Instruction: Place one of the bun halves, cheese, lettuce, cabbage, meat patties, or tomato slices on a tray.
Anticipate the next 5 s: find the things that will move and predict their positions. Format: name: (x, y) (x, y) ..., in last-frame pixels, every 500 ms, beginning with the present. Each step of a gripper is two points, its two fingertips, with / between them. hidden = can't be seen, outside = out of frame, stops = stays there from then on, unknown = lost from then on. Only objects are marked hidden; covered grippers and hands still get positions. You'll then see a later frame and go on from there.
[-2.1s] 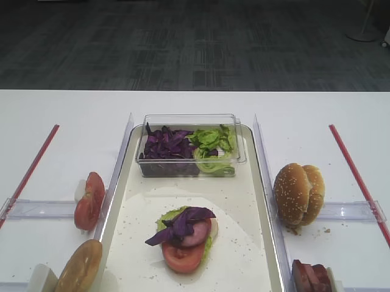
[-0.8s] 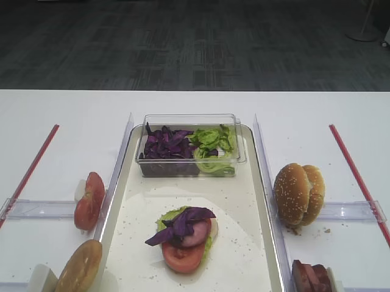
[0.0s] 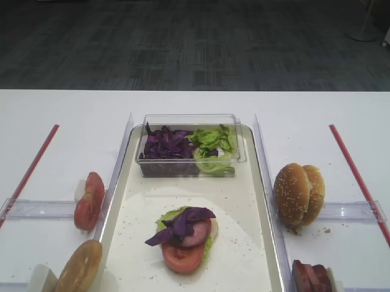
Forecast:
robot's right gripper: outside outside (381, 168)/outside (380, 170)/outside (369, 159)/outside (325, 160)/(361, 162) (284, 174)/(318, 173) (279, 177)/(311, 176) (275, 177)/(307, 177) (277, 177)/(304, 177) (275, 178)/(302, 178)

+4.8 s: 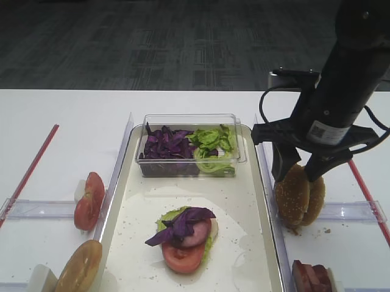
sesame bun top: (292, 194) (291, 195) (291, 195) (291, 195) (291, 195) (291, 195) (291, 195) (291, 195) (292, 181) (291, 167) (285, 160)
robot's right gripper: (277, 178)/(304, 178) (274, 182)/(301, 182) (275, 187)/(299, 186) (278, 187)/(299, 186) (284, 186)/(297, 185) (285, 186)/(297, 185) (286, 187)/(297, 186) (286, 187)/(297, 186) (287, 177)/(298, 176) (282, 153)/(293, 152) (282, 152)/(293, 151)

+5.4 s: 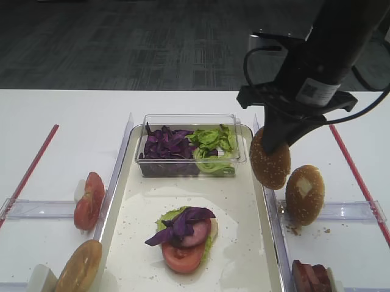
sesame bun top: (270, 158) (249, 163) (235, 178) (214, 182) (202, 189) (200, 193) (189, 203) (188, 213) (186, 216) stops
robot's right gripper: (266, 149)/(277, 149) (245, 154)/(254, 155) (237, 165)/(244, 169) (221, 171)/(226, 175) (209, 177)/(214, 182) (208, 181)/(212, 186) (195, 190)/(200, 195) (196, 202)/(201, 207) (195, 204)/(200, 210) (195, 205)/(200, 210) (196, 207)/(201, 213)

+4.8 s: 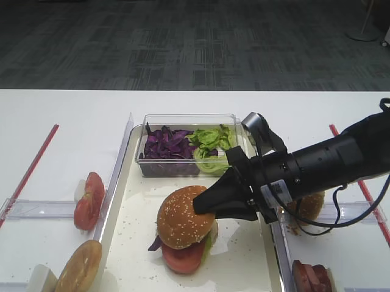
robot's right gripper: (196, 206)/(201, 211) (195, 207)/(203, 216) (195, 207)/(203, 216) (194, 205)/(206, 218) (191, 202)/(208, 220) (192, 204)/(209, 222) (194, 207)/(212, 225) (197, 208)/(216, 225) (197, 210)/(217, 226) (205, 207)/(228, 220) (206, 197)/(229, 209)

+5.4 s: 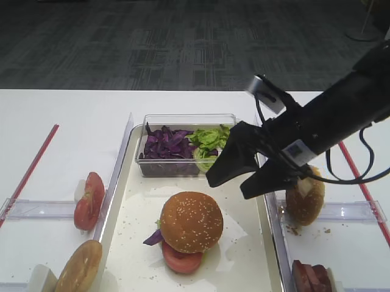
robot's right gripper: (212, 183)/(237, 193) (242, 142)/(271, 146) (280, 104)/(312, 99) (299, 106)/(332, 97) (298, 106)/(330, 97) (350, 96)/(386, 90) (387, 92)/outside (384, 92)/outside outside outside outside

